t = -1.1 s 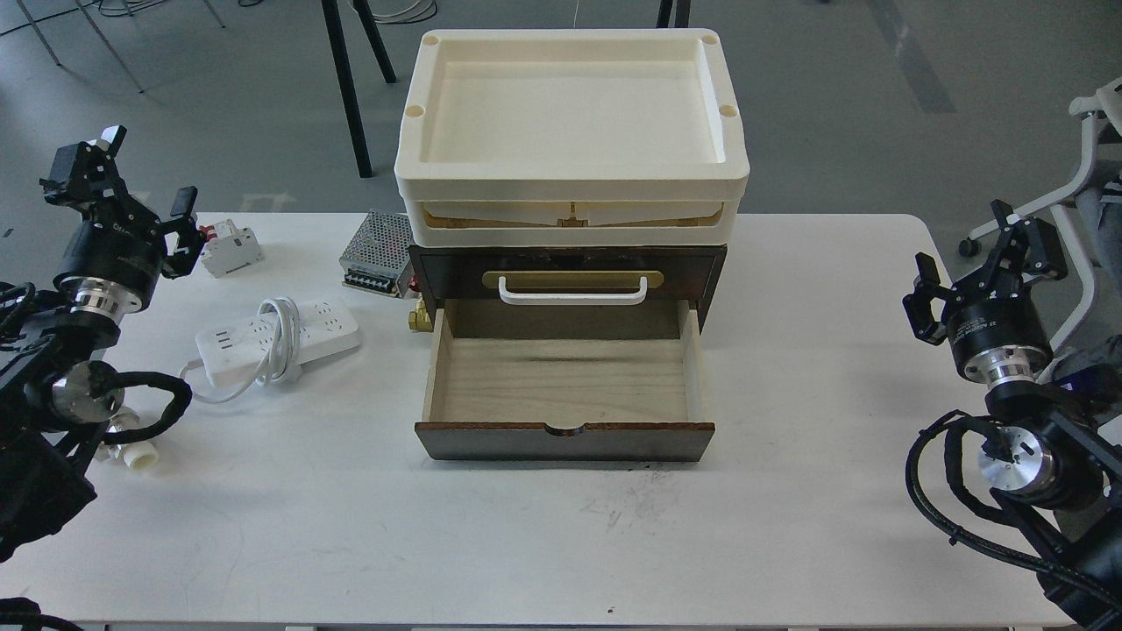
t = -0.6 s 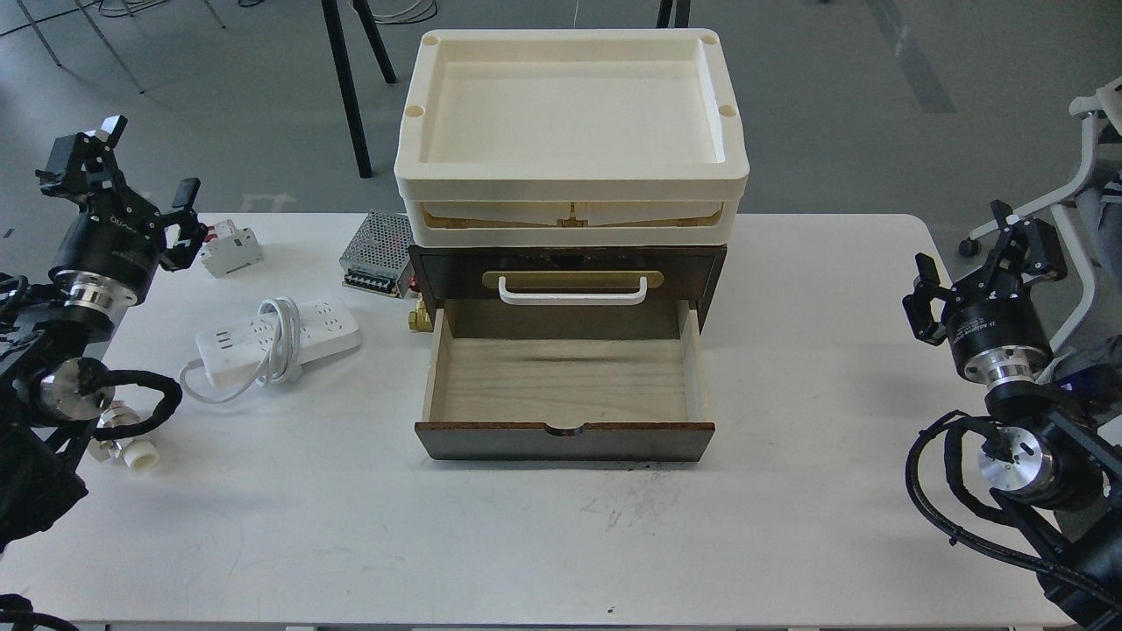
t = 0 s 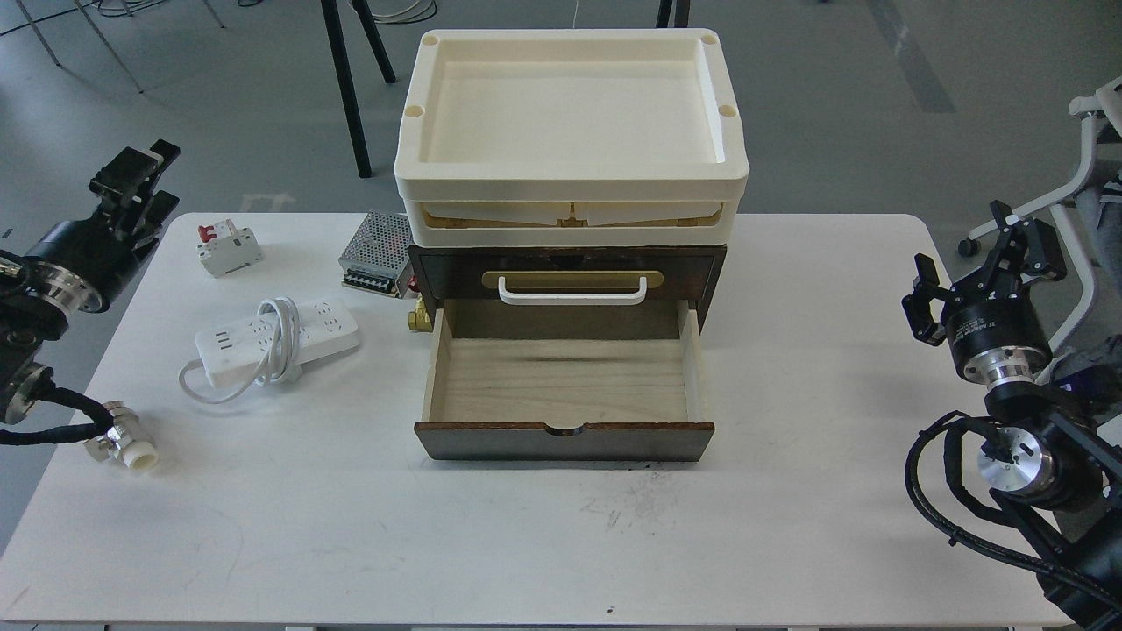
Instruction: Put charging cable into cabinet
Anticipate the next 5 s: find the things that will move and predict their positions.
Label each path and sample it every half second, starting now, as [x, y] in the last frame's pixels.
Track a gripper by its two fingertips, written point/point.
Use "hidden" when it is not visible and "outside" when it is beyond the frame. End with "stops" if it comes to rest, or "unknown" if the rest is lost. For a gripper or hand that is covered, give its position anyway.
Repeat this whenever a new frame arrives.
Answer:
white power strip with coiled cable: [275, 344] [275, 344] [275, 344] [274, 338] [271, 322] [268, 305] [137, 225] [58, 94] [178, 56] [406, 90] [527, 195]
robot's left gripper: [166, 150]/[172, 199] [235, 194]/[194, 209] [307, 290]/[260, 287] [314, 325]/[272, 319] [306, 327]/[302, 327] [259, 292]/[258, 293] [100, 213]/[100, 216] [1, 49]/[5, 56] outside [364, 32]/[363, 34] [512, 177]/[509, 176]

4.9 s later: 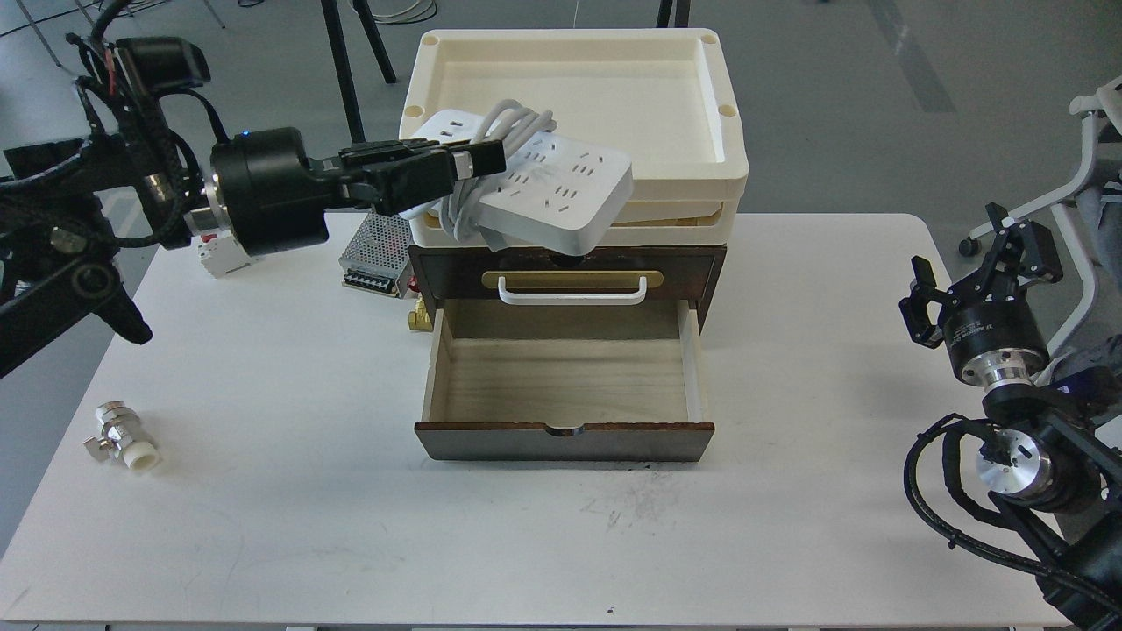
white power strip with coiled cable: [517, 179] [577, 293] [575, 335] [566, 358] [563, 360] [569, 366] [578, 375] [586, 384] stops
robot's left gripper: [499, 158]/[496, 157] [592, 302]/[589, 299] [574, 316]/[571, 314] [569, 341]/[565, 339] [565, 340]/[557, 338] [575, 343]/[556, 338] [548, 284]/[521, 290] [439, 244]/[429, 279] [263, 206]/[288, 256] [162, 221]/[217, 271] unknown

